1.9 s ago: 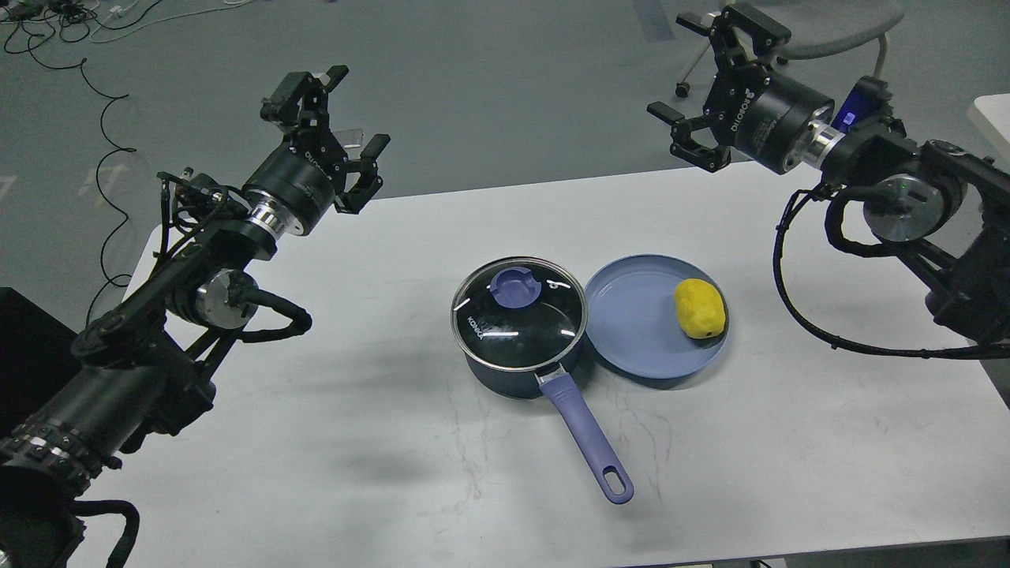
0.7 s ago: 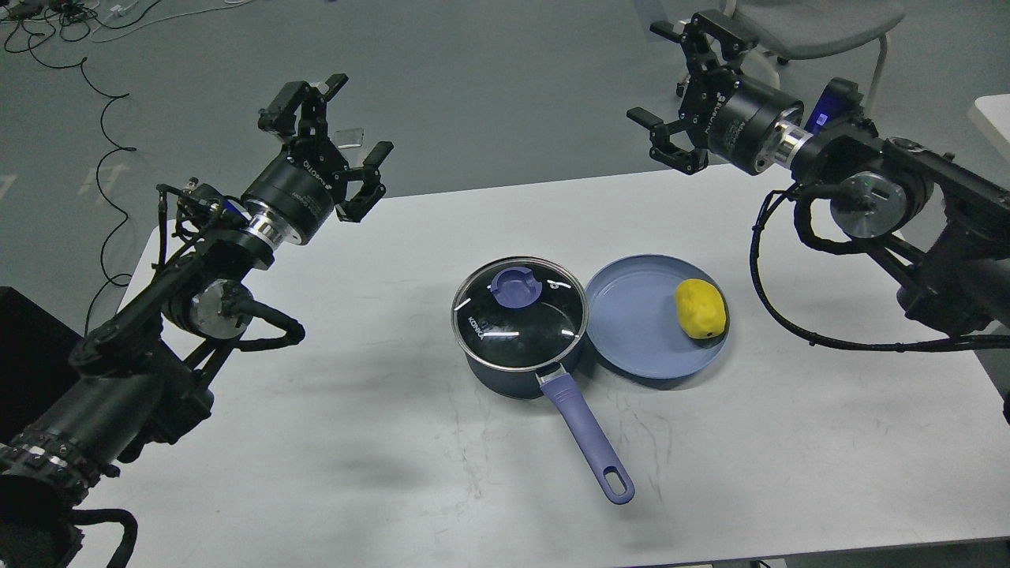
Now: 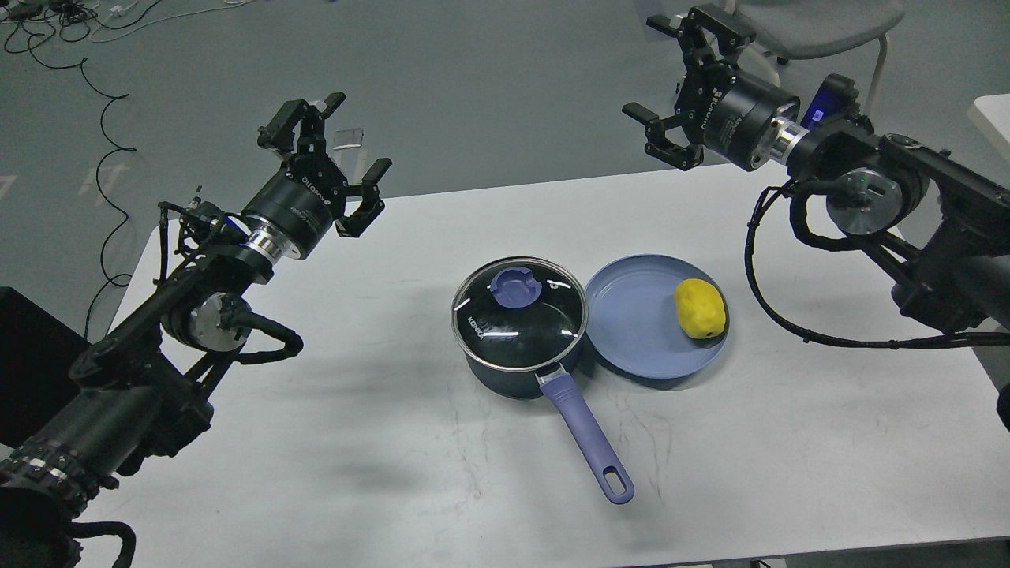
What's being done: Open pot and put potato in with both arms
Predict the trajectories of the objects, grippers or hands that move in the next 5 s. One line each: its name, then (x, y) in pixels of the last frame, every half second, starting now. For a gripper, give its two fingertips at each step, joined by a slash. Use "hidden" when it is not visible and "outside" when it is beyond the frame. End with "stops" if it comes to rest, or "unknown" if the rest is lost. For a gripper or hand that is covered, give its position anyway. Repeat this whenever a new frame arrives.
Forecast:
robot's left gripper: (339, 93)/(385, 153) (321, 107)/(372, 163) (296, 79)/(351, 136) (369, 51)/(362, 106) (489, 201)/(438, 176) (550, 290)/(508, 234) (551, 311)/(515, 254) (549, 320)/(514, 265) (548, 313)/(526, 279) (542, 315)/(532, 298) (529, 307)/(522, 296)
robot's right gripper: (645, 21)/(621, 103) (638, 29)/(614, 108) (639, 44)/(616, 123) (695, 58)/(670, 133) (740, 56)/(713, 130) (746, 56)/(717, 129) (746, 57)/(717, 130) (746, 58)/(717, 131) (746, 66)/(719, 138) stops

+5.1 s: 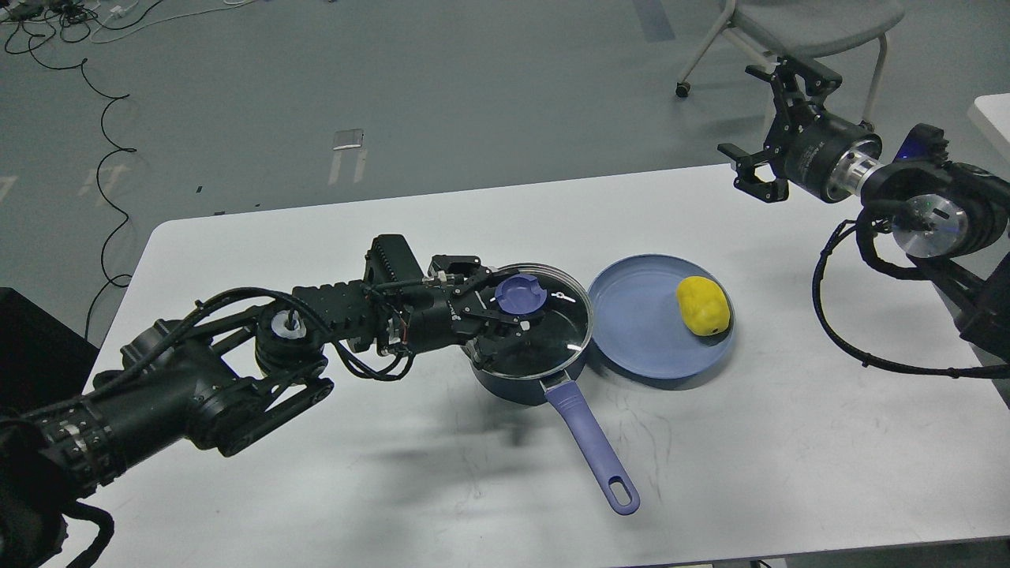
glass lid with blue knob: (527, 320) (516, 295) (486, 251) (378, 268) (310, 316) (331, 342) (324, 351) (325, 348) (321, 356) (314, 349) (306, 343)
robot's left gripper: (527, 304)/(522, 297) (531, 264)/(528, 260) (507, 215)/(505, 214) (369, 214)/(369, 214) (311, 301)/(311, 301) (341, 325)/(341, 325) (334, 335)/(324, 327) (336, 337)/(320, 328) (340, 357)/(294, 330) (306, 233)/(254, 224) (289, 117)/(263, 152)
robot's right gripper: (746, 69)/(719, 141) (746, 69)/(718, 142) (744, 71)/(717, 143) (741, 68)/(714, 140) (742, 68)/(715, 140) (745, 66)/(718, 138) (745, 67)/(718, 139) (747, 65)/(719, 138) (746, 66)/(719, 138) (745, 62)/(718, 135) (723, 65)/(711, 135)

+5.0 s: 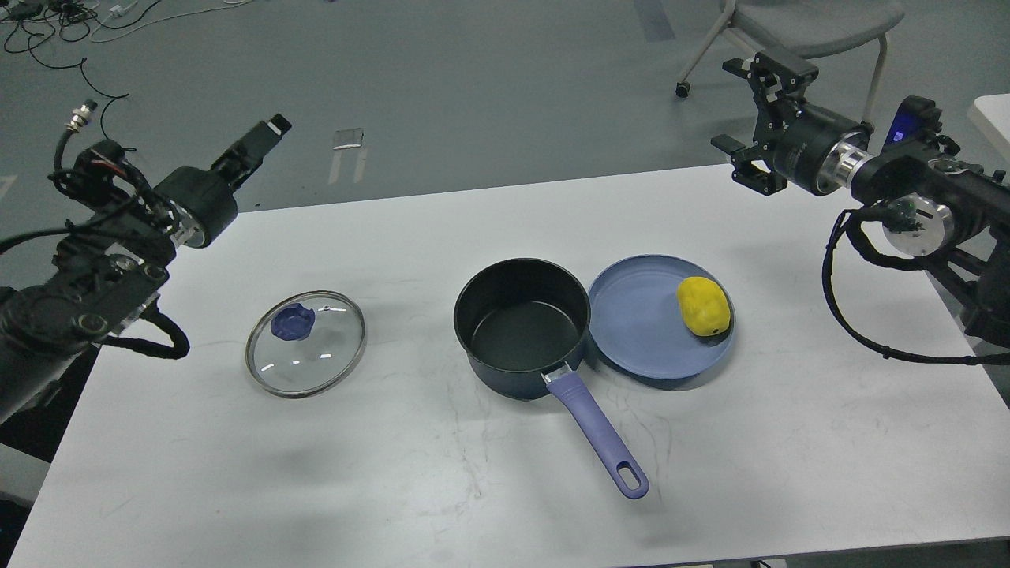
yellow potato: (704, 306) (704, 306) (704, 306) (704, 306) (704, 306) (704, 306) (704, 306) (703, 306) (701, 306) (695, 308) (684, 286)
robot's left gripper: (288, 111)/(265, 148) outside/(296, 69) (306, 44)/(327, 114) (304, 60)/(324, 128) (312, 65)/(332, 133) (311, 66)/(330, 133) (311, 73)/(330, 140) (311, 78)/(330, 144) stops
robot's right gripper: (721, 64)/(710, 134) (661, 172)/(704, 179) (697, 284)/(746, 265) (676, 270)/(727, 254) (694, 290)/(746, 275) (678, 294)/(729, 279) (683, 303)/(729, 288) (681, 305)/(726, 290) (679, 310)/(717, 297) (676, 310)/(706, 302) (672, 301)/(700, 295)

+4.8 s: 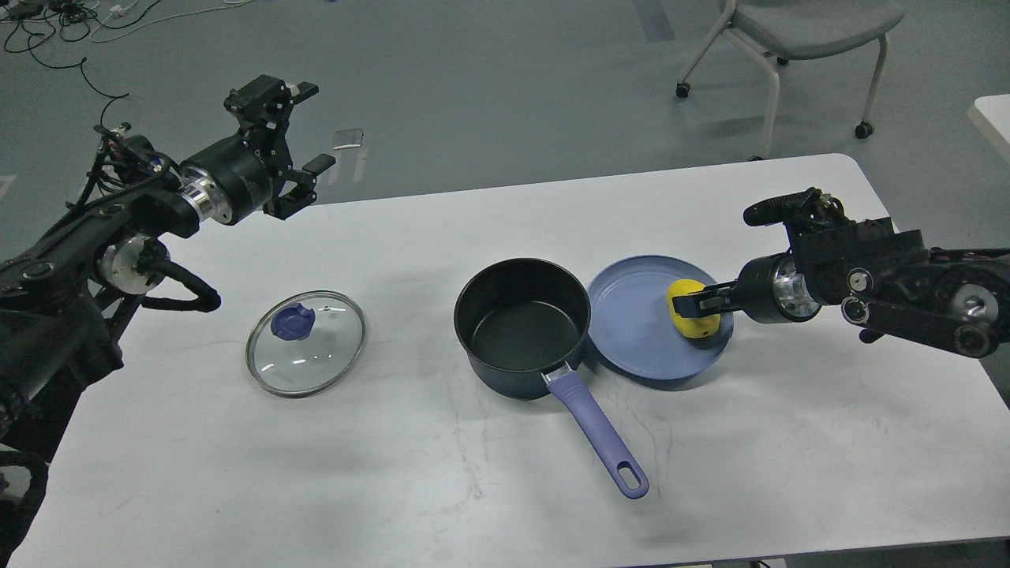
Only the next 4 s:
yellow potato: (694, 308) (661, 236) (575, 229) (515, 282) (514, 313) (503, 338) (496, 349) stops
robot's left gripper: (313, 85)/(332, 151) (316, 86)/(334, 151) (317, 86)/(335, 151) (305, 87)/(324, 152) (308, 88)/(327, 154) (306, 89)/(325, 154) (301, 83)/(322, 149) (310, 84)/(335, 149) (282, 114)/(315, 175)
robot's right gripper: (676, 310)/(705, 303) (653, 250)/(682, 247) (552, 202)/(581, 195) (487, 296)/(514, 281) (499, 323)/(535, 301) (479, 329)/(530, 299) (477, 161)/(536, 160) (590, 0)/(597, 78) (668, 4)/(646, 84)

